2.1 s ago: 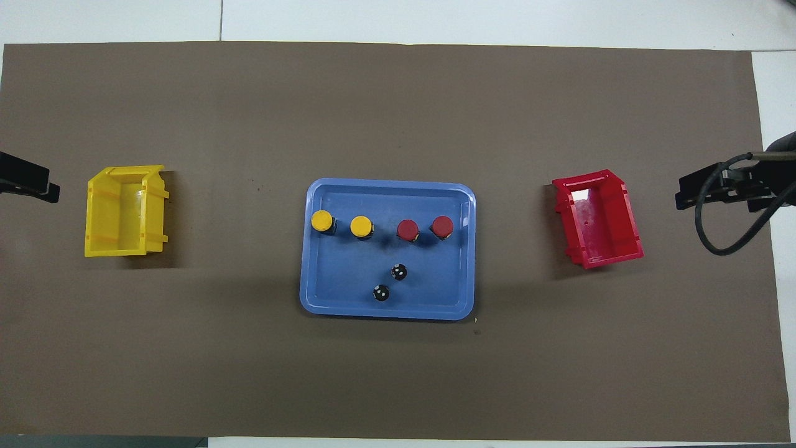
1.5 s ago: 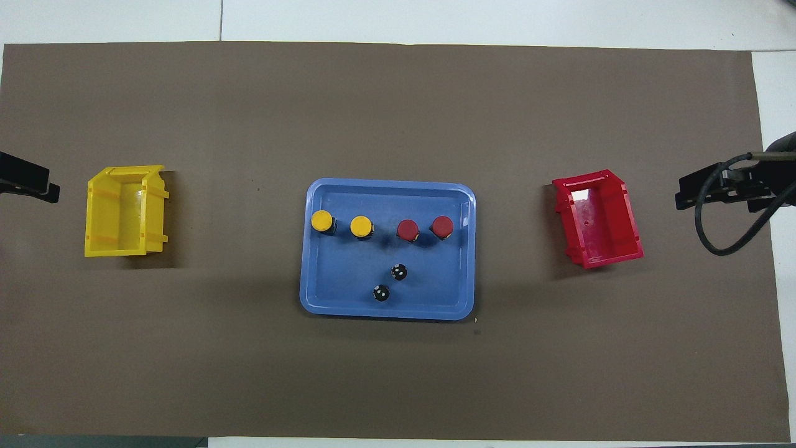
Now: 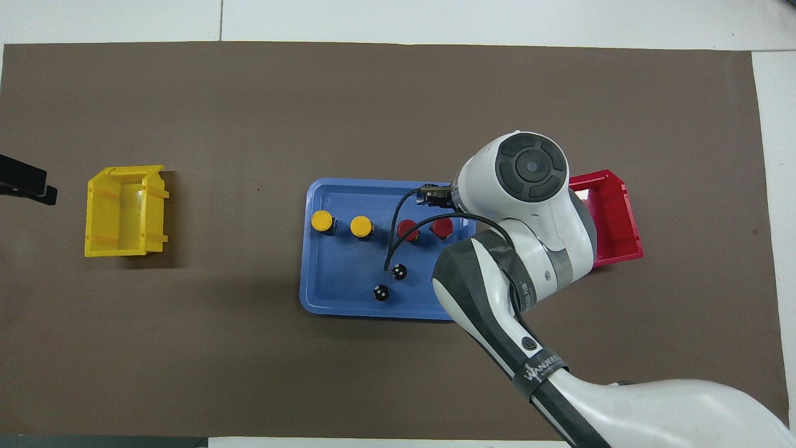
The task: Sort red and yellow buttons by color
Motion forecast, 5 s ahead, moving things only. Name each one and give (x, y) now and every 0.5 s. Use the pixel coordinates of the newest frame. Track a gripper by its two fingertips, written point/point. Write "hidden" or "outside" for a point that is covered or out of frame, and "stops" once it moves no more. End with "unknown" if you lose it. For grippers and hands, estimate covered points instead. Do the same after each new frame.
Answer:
yellow button: (323, 221) (323, 221) (323, 221) (323, 221) (323, 221) (323, 221) (323, 221) (317, 219) (216, 209) (106, 204) (108, 227)
red button: (442, 228) hidden hidden hidden hidden hidden hidden hidden hidden hidden (603, 229)
robot's left gripper: (48, 196)/outside (52, 204)/outside (57, 215)/outside (95, 187)/(28, 195) (286, 188)/(234, 200) (319, 202)/(286, 212) (334, 213)/(302, 222) (330, 216)/(311, 221) (221, 189)/(198, 196) (92, 189)/(70, 199) (108, 219)/(89, 227)
robot's right gripper: (481, 202)/(433, 199) (471, 217)/(425, 218) (464, 222)/(428, 224) (456, 223)/(436, 223) (545, 192)/(522, 194) (632, 198)/(610, 202) (617, 218)/(596, 222) (618, 221)/(594, 227) (633, 190)/(588, 201) (479, 200)/(427, 200) (443, 218)/(395, 219)

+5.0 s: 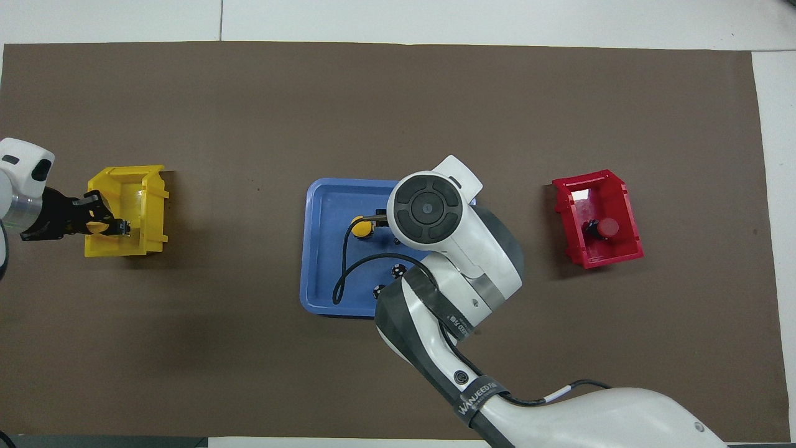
yellow button: (362, 228) (362, 228) (362, 228) (362, 228) (362, 228) hidden hidden (348, 210) (168, 181) (113, 183) (117, 195)
robot's left gripper: (106, 217)/(87, 226) (121, 226)/(102, 235) (121, 219)/(95, 231) (117, 178)/(65, 192) (299, 199)/(246, 203) (378, 223)/(331, 223) (380, 225)/(341, 228) (368, 217)/(348, 220) (174, 166)/(151, 171) (92, 183)/(72, 187) (119, 196)/(100, 199)
robot's right gripper: (444, 217)/(396, 217) (434, 226)/(391, 228) (426, 225)/(396, 227) (429, 221)/(409, 221) (565, 175)/(542, 180) (620, 165)/(599, 173) (610, 185)/(591, 193) (609, 194)/(590, 202) (615, 190)/(585, 203) (674, 181)/(620, 200) (787, 203)/(714, 216)

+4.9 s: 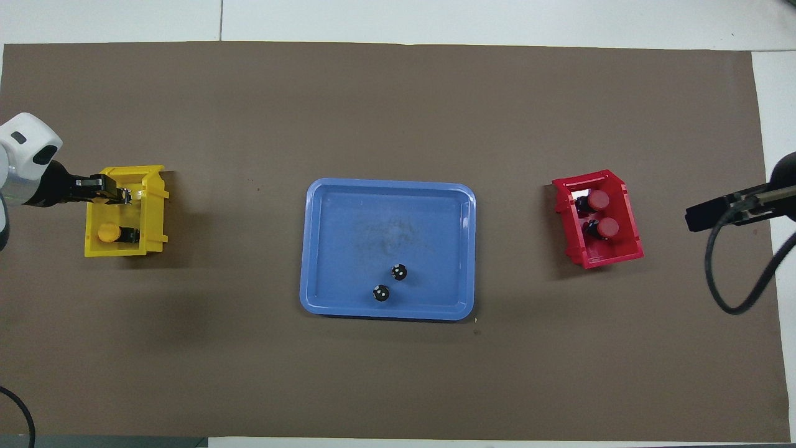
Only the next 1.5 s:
robot's left gripper: (115, 193)/(95, 196) (128, 196)/(109, 198) (132, 195)/(107, 198) (121, 187)/(89, 190)
robot's right gripper: (765, 204)/(694, 220) outside/(727, 204) (788, 197)/(718, 204) (782, 198)/(713, 204)

